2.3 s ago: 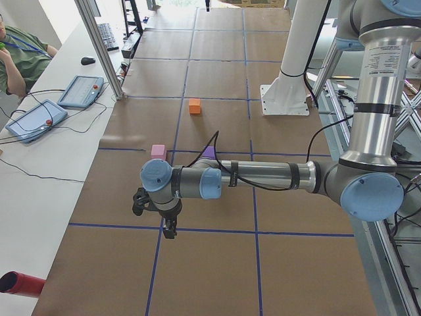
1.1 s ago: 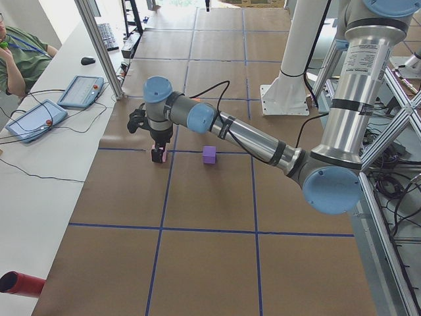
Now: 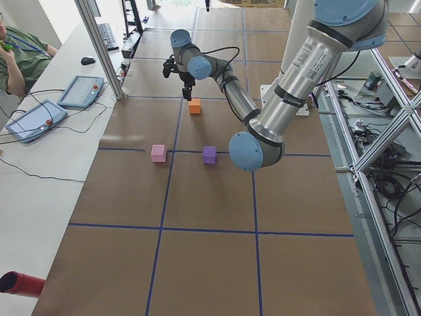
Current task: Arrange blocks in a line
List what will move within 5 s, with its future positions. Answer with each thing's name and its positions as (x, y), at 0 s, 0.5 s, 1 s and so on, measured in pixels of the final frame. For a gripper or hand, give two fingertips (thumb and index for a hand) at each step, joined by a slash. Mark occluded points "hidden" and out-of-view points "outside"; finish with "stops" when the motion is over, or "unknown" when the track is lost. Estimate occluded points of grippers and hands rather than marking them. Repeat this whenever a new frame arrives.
orange block: (195, 106) (195, 106) (195, 106) (195, 106) (195, 106) (195, 106) (193, 105) (192, 104) (188, 117) (184, 135) (183, 146)
black robot gripper: (189, 101)/(186, 98) (191, 102)/(190, 99) (194, 103)/(193, 99) (194, 105)/(194, 101) (194, 107)/(194, 103) (193, 109)/(193, 105) (192, 108)/(192, 104) (191, 106)/(191, 102) (187, 120)/(188, 115) (182, 139)/(183, 134) (181, 150)/(182, 144)

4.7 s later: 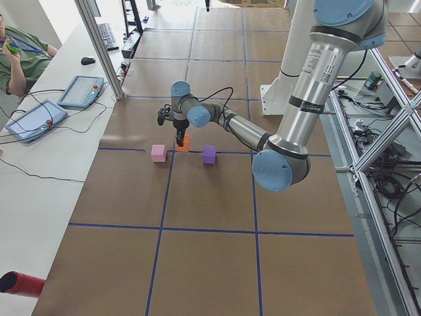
orange block: (182, 143) (184, 149) (184, 152) stops
black robot gripper: (180, 147)/(182, 142) (182, 152)/(182, 146) (182, 156)/(182, 150) (180, 156)/(181, 150) (171, 160)/(170, 154) (159, 165)/(158, 160) (149, 173)/(147, 168) (162, 211)/(164, 207) (166, 224)/(169, 220) (167, 228)/(171, 224) (170, 234)/(173, 230)
person's hand: (16, 53)/(9, 41) (17, 53)/(12, 42) (18, 53)/(14, 42) (18, 53)/(14, 43) (19, 53)/(15, 43) (19, 53)/(16, 44) (19, 53)/(16, 44) (19, 53)/(17, 45) (19, 53)/(17, 45) (19, 53)/(16, 44) (18, 53)/(14, 43)

